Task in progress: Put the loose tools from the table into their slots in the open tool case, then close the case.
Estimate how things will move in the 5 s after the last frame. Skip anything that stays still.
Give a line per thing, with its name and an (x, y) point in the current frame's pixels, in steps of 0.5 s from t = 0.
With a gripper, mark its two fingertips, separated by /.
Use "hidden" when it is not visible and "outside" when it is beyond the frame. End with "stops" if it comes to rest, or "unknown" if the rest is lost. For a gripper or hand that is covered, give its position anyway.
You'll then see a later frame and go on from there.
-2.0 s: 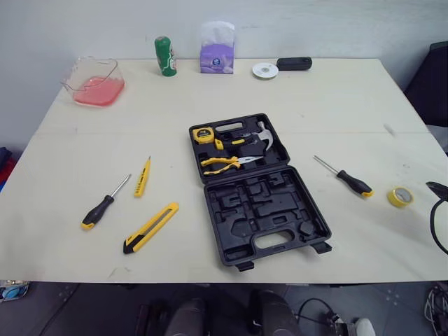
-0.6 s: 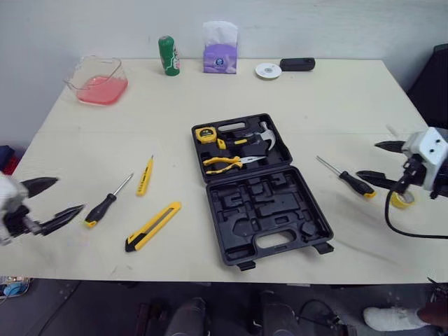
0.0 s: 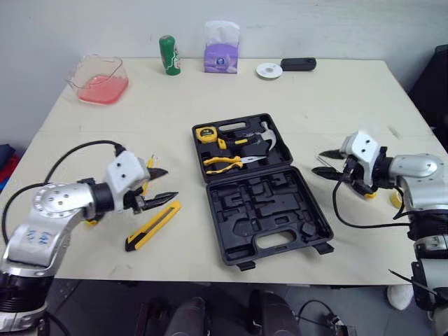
black tool case: (258, 189) (258, 189) (257, 189) (256, 192) (255, 200) (253, 204) stops
left gripper: (169, 172)/(178, 192) (195, 188)/(196, 191) (206, 184)/(206, 187) (207, 183)/(207, 187) (207, 187)/(207, 191) (166, 191)/(171, 197) (97, 195)/(109, 205) (28, 198)/(48, 213) outside (0, 210)/(21, 221) (20, 210)/(38, 220)
right gripper: (318, 154)/(311, 170) (310, 163)/(309, 167) (299, 166)/(298, 170) (294, 173)/(294, 176) (298, 188)/(298, 192) (329, 191)/(328, 201) (379, 186)/(373, 204) (428, 181)/(419, 207) outside (430, 173)/(396, 195) (402, 170)/(374, 198)

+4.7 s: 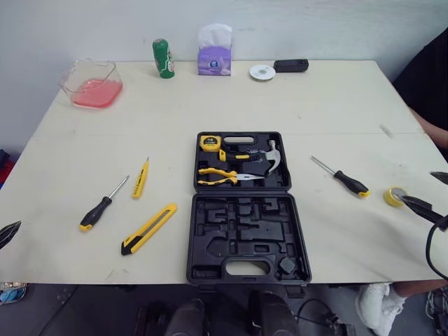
black and yellow screwdriver: (107, 202) (107, 203) (107, 203) (106, 204) (153, 195) (200, 185) (229, 183) (232, 190) (235, 197) (237, 201) (237, 202)
left gripper: (0, 210)/(21, 221) (33, 209)/(50, 220) (67, 209)/(78, 218) (100, 208)/(107, 217) (148, 197)/(150, 208) (196, 186)/(192, 198) (228, 182)/(220, 194) (233, 188)/(227, 198) (238, 194)/(234, 202) (242, 197)/(239, 204) (242, 197)/(240, 203)
right gripper: (430, 173)/(396, 195) (384, 168)/(360, 200) (338, 164)/(323, 205) (293, 159)/(287, 209) (313, 166)/(304, 214) (334, 173)/(321, 218) (345, 177)/(330, 221) (342, 178)/(328, 222) (339, 179)/(326, 222) (338, 180)/(326, 223) (340, 183)/(328, 225)

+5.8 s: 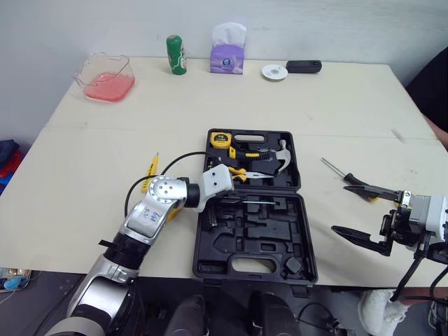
left gripper: (243, 197)/(242, 202) (213, 187)/(215, 198) (184, 177)/(189, 194) (154, 167)/(163, 190) (12, 194)/(44, 208) (10, 205)/(32, 221) (69, 170)/(97, 192) (161, 166)/(174, 204) (201, 182)/(209, 225) (204, 188)/(213, 230) (206, 186)/(214, 230)
right gripper: (343, 188)/(331, 228) (365, 187)/(349, 224) (388, 186)/(367, 220) (410, 185)/(385, 216) (447, 203)/(438, 232) outside (439, 187)/(419, 212) (398, 179)/(376, 201) (363, 175)/(347, 192) (362, 184)/(348, 197) (361, 186)/(351, 195)

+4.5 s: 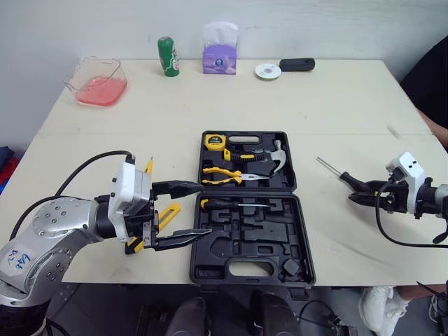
black and yellow screwdriver: (346, 178) (346, 178) (306, 199) (266, 220) (260, 221) (261, 218) stops
left gripper: (204, 188)/(213, 230) (206, 186)/(214, 230) (194, 193)/(200, 235) (181, 200)/(187, 240) (178, 202)/(185, 242) (177, 202)/(184, 242) (176, 203)/(184, 242) (177, 202)/(185, 241) (181, 195)/(188, 233) stops
right gripper: (362, 184)/(348, 197) (361, 186)/(351, 195) (321, 200)/(315, 213) (282, 215)/(279, 231) (272, 216)/(270, 230) (269, 213)/(268, 223) (272, 206)/(273, 230) (280, 191)/(280, 219) (262, 202)/(260, 209) (255, 211)/(254, 217) (252, 211)/(251, 217)

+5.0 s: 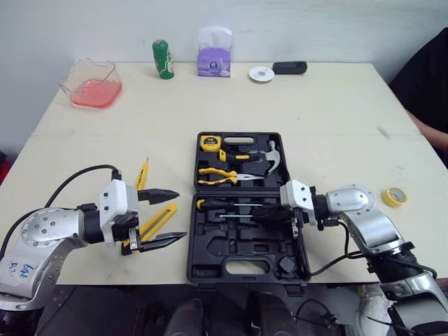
yellow voltage tester pen: (144, 178) (144, 178) (144, 178) (144, 178) (144, 178) (144, 178) (144, 178) (144, 176) (144, 174) (148, 172) (170, 169)
left gripper: (180, 195)/(187, 233) (170, 193)/(179, 230) (123, 196)/(135, 227) (35, 211)/(49, 230) (0, 220)/(5, 234) (14, 196)/(46, 207) (77, 179)/(108, 186) (106, 177)/(128, 183) (123, 179)/(137, 184) (141, 178)/(147, 184) (160, 171)/(164, 181)
right gripper: (252, 211)/(251, 217) (263, 205)/(262, 213) (282, 195)/(281, 206) outside outside (406, 162)/(376, 183) (347, 155)/(329, 188) (326, 156)/(312, 194) (318, 160)/(306, 199) (316, 166)/(305, 205) (336, 178)/(324, 217)

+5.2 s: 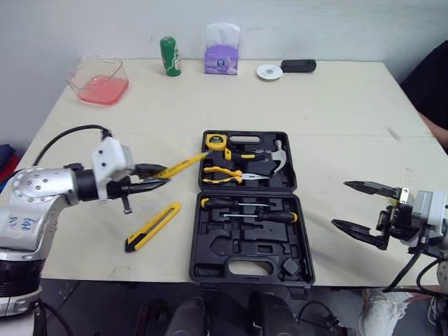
yellow voltage tester pen: (178, 167) (219, 205) (228, 217) (230, 219) (232, 221) (233, 222) stops
left gripper: (167, 168)/(171, 180) (208, 200)/(208, 212) (218, 212)/(216, 221) (219, 214)/(217, 223) (221, 215)/(218, 224) (224, 214)/(221, 225) (232, 207)/(227, 225) (234, 206)/(230, 220) (233, 213)/(231, 218) (234, 219)/(231, 224) (232, 220)/(230, 225)
right gripper: (344, 183)/(332, 221) (350, 193)/(339, 230) (348, 189)/(335, 228) (345, 188)/(332, 227) (343, 187)/(329, 226) (340, 184)/(326, 223) (337, 178)/(323, 217) (335, 175)/(321, 213) (333, 182)/(322, 221) (330, 193)/(322, 233) (330, 195)/(323, 234)

